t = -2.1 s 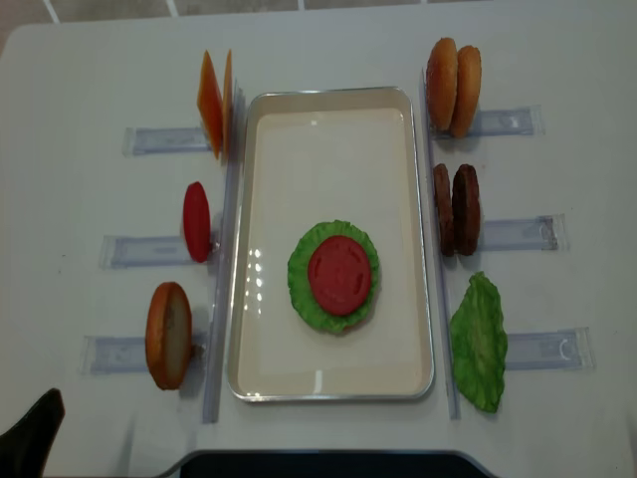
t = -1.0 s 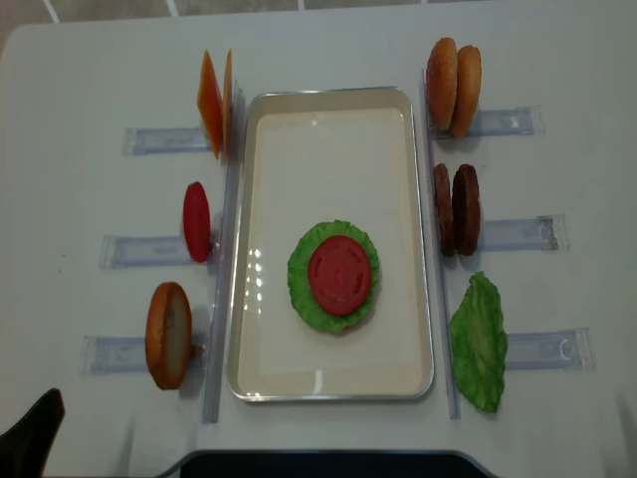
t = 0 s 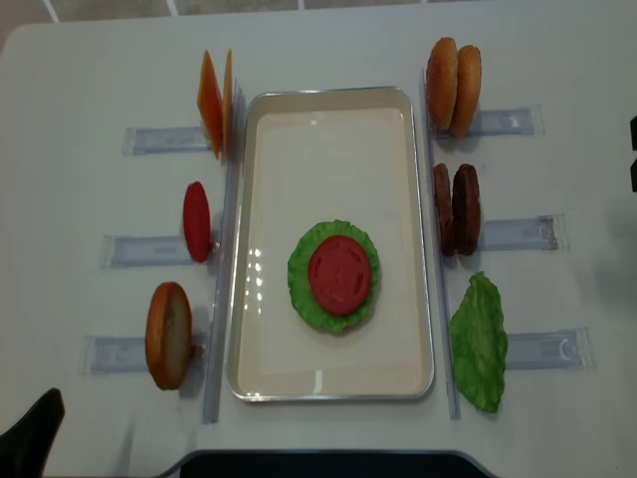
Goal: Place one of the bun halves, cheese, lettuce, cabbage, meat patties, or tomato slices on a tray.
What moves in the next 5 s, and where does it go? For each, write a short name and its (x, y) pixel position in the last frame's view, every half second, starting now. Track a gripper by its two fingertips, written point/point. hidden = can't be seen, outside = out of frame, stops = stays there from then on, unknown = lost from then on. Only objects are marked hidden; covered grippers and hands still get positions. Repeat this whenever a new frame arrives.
right gripper: (634, 191)/(635, 194) (622, 155)/(635, 158) (588, 149)/(635, 152) (491, 170)/(548, 173) (425, 177)/(483, 179) (405, 182)/(458, 182) (412, 199)/(461, 197) (417, 207)/(460, 204) (426, 206)/(459, 205) (436, 204)/(459, 204) (430, 203)/(449, 204)

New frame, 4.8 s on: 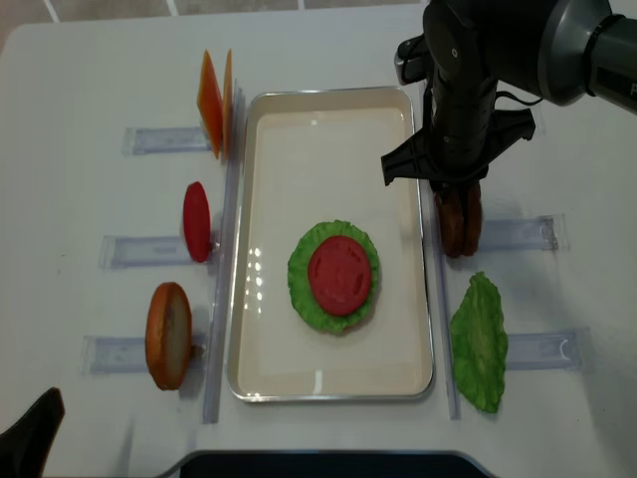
brown meat patty: (451, 212) (420, 215) (388, 219) (355, 229) (321, 260) (327, 249) (327, 256) (326, 263) (327, 269) (329, 276) (334, 276)
right gripper: (442, 202)/(461, 203) (413, 204)/(432, 204) (384, 205)/(403, 205) (354, 214)/(371, 215) (326, 245)/(339, 248) (331, 236)/(344, 239) (331, 243)/(344, 246) (331, 250)/(343, 253) (328, 254)/(348, 257) (322, 255)/(361, 258) (344, 243)/(394, 242)

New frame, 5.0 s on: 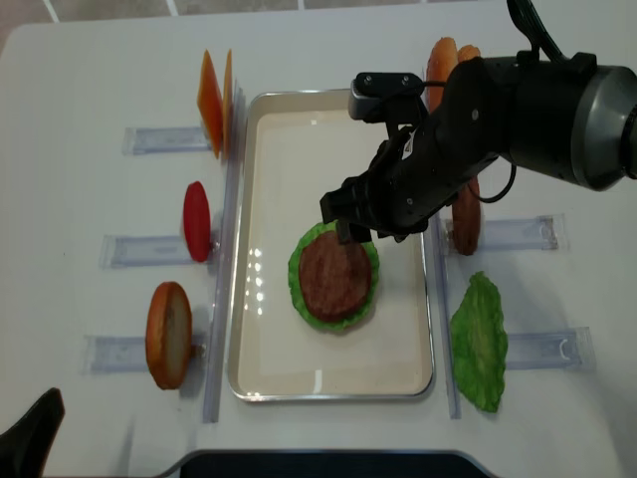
right gripper: (346, 242)/(397, 241) (368, 213)/(416, 205) (435, 152)/(479, 143) (551, 115)/(589, 112) (617, 117)/(635, 118) outside outside outside outside outside outside

